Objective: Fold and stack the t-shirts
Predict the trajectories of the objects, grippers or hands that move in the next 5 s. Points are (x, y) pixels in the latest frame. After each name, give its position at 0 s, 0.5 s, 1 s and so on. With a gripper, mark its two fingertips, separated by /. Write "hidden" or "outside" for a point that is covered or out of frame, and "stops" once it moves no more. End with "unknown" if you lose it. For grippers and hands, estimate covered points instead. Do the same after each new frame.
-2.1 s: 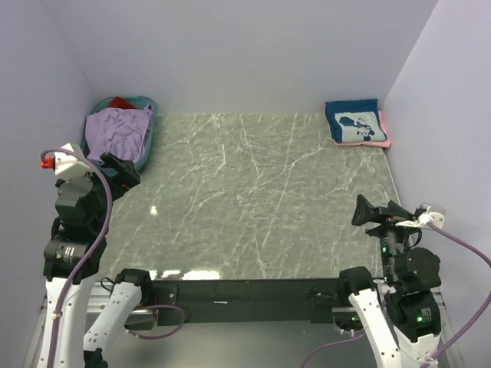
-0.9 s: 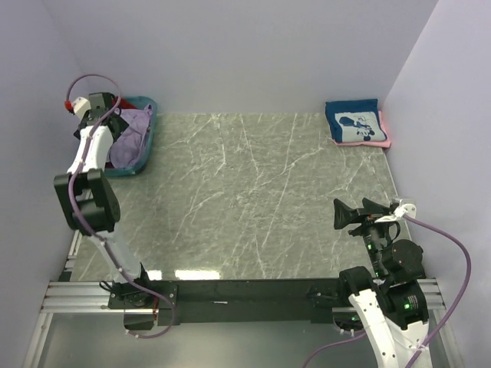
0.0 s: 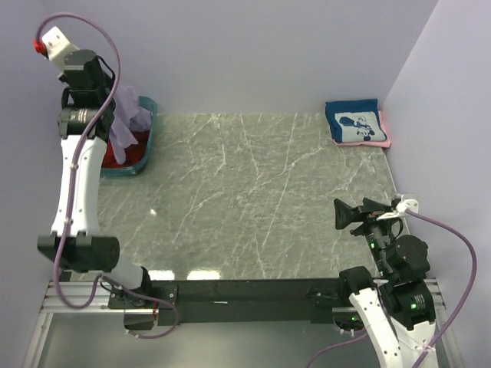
purple t-shirt: (121, 120) (200, 136) (278, 168) (268, 191) (262, 202) (262, 202) (263, 201) (282, 196) (302, 192) (297, 191) (274, 177)
robot's left gripper: (97, 73)/(97, 73) (215, 52)/(215, 52) (188, 134)/(205, 134) (180, 196)/(202, 191) (178, 203)/(199, 196) (142, 200)/(163, 189) (138, 199)/(159, 188) (141, 195)/(162, 184) (198, 200)/(219, 196) (251, 200)/(268, 200) (217, 161)/(217, 161)
robot's right gripper: (336, 197)/(362, 197) (336, 197)/(362, 197) (333, 198)/(358, 197) (291, 208)/(309, 206) (250, 238)/(264, 229) (230, 253)/(241, 240) (238, 249)/(238, 249) (297, 113)/(297, 113) (344, 136)/(344, 136) (346, 140)/(346, 140) (360, 138)/(360, 138)

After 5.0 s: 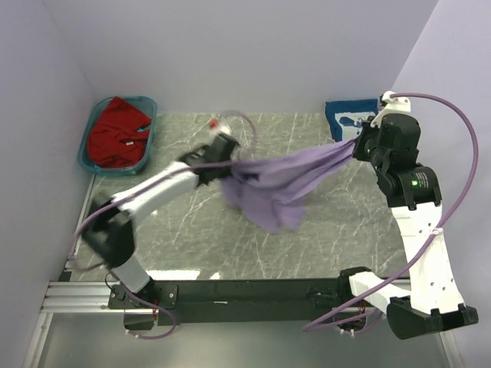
purple t-shirt: (279, 182) (257, 170) (247, 172) (262, 176) (267, 178) (267, 178) (268, 178) (264, 177) (257, 182) (252, 183) (250, 183)
robot's left gripper: (224, 171)/(224, 171) (144, 117)/(144, 117) (171, 126)/(171, 126) (185, 120)/(208, 121) (167, 191)/(191, 192) (182, 206)/(202, 212) (190, 201)/(196, 203) (194, 174)/(194, 174) (168, 191)/(168, 191) (161, 191)/(161, 191) (154, 191)/(154, 191)
robot's right gripper: (359, 139)/(359, 139) (359, 128)/(359, 128) (354, 131)/(354, 131) (341, 136)/(341, 136) (327, 145)/(338, 149) (300, 180)/(315, 183) (292, 198)/(306, 200) (288, 209)/(302, 208) (306, 209)/(322, 214) (314, 213)/(327, 220) (318, 176)/(318, 176)

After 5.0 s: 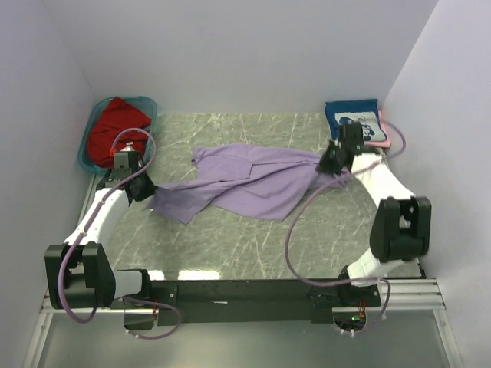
purple t-shirt: (249, 182) (247, 180) (247, 180) (247, 180) (247, 180) (247, 180) (247, 180) (243, 179) stops
robot's left gripper: (154, 191)/(154, 191) (153, 193)/(153, 193) (139, 196)/(155, 186) (139, 194)/(153, 185) (140, 194)/(155, 185) (141, 193)/(156, 184) (142, 194)/(156, 185) (143, 194)/(157, 185) stops
robot's right gripper: (317, 169)/(317, 169) (298, 170)/(310, 176) (291, 190)/(302, 200) (292, 183)/(292, 183) (270, 170)/(276, 172) (302, 192)/(310, 199) (298, 193)/(298, 193) (283, 165)/(283, 165) (254, 166)/(263, 167) (268, 168)/(277, 173) (269, 170)/(276, 180)

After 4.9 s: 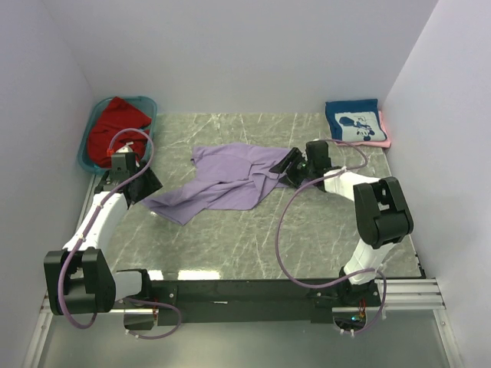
robot's left gripper: (146, 194)/(160, 185) (146, 194)/(160, 185) (146, 194)/(160, 185) (146, 194)/(160, 185) (146, 194)/(160, 185) (146, 194)/(160, 186) (146, 194)/(160, 186) (146, 194)/(160, 186) (146, 195)/(160, 186) (142, 209)/(155, 199) (150, 210)/(160, 204)
robot's right gripper: (271, 170)/(279, 180) (267, 172)/(273, 183) (270, 169)/(274, 180) (271, 171)/(275, 181) (272, 170)/(275, 180) (273, 165)/(276, 174) (273, 168)/(276, 177) (272, 167)/(274, 173) (272, 170)/(272, 170) stops

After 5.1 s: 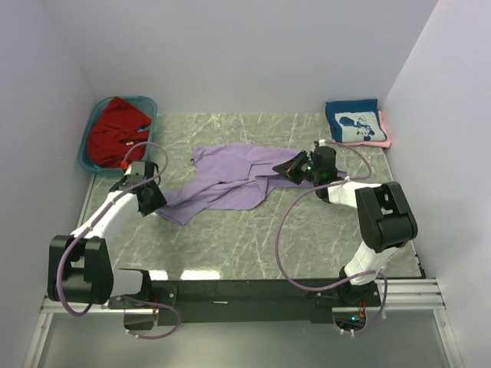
purple t-shirt: (239, 179) (239, 179) (238, 179) (238, 179) (238, 179) (238, 178) (246, 169) (219, 148) (194, 172) (220, 222) (246, 227)
robot's left gripper: (153, 210)/(162, 205) (164, 207)/(171, 203) (168, 183)/(179, 176) (134, 190)/(148, 179) (137, 204)/(150, 197) (142, 197)/(147, 195) (142, 191)/(142, 191) (76, 87)/(76, 87) outside (86, 89)/(86, 89) (159, 142)/(159, 142)
robot's right gripper: (274, 168)/(274, 168) (276, 167)/(276, 167) (277, 167)/(277, 167) (279, 170)/(279, 170) (280, 168)/(280, 168) (279, 168)/(279, 168) (294, 160)/(294, 160) (349, 103)/(349, 103) (400, 135)/(400, 135) (366, 139)/(366, 139) (332, 164)/(332, 164)

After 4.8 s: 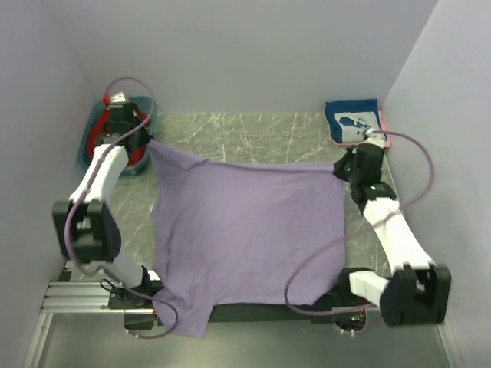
purple t-shirt: (245, 235) (247, 217) (249, 204) (249, 206) (249, 209) (249, 214) (249, 218) stops
robot's left gripper: (146, 137)/(146, 137) (165, 125)/(165, 125) (172, 113)/(172, 113) (173, 119)/(173, 119) (166, 130)/(166, 130) (162, 152)/(162, 152) (161, 165)/(161, 165) (163, 176)/(163, 176) (163, 178)/(163, 178) (165, 186)/(165, 186) (169, 195)/(169, 195)
robot's right gripper: (338, 163)/(338, 163) (325, 147)/(325, 147) (329, 144)/(329, 144) (328, 147)/(328, 147) (330, 144)/(330, 144) (331, 154)/(331, 154) (332, 161)/(332, 161) (332, 174)/(332, 174) (334, 180)/(334, 180) (336, 186)/(336, 186) (336, 186)/(336, 186)

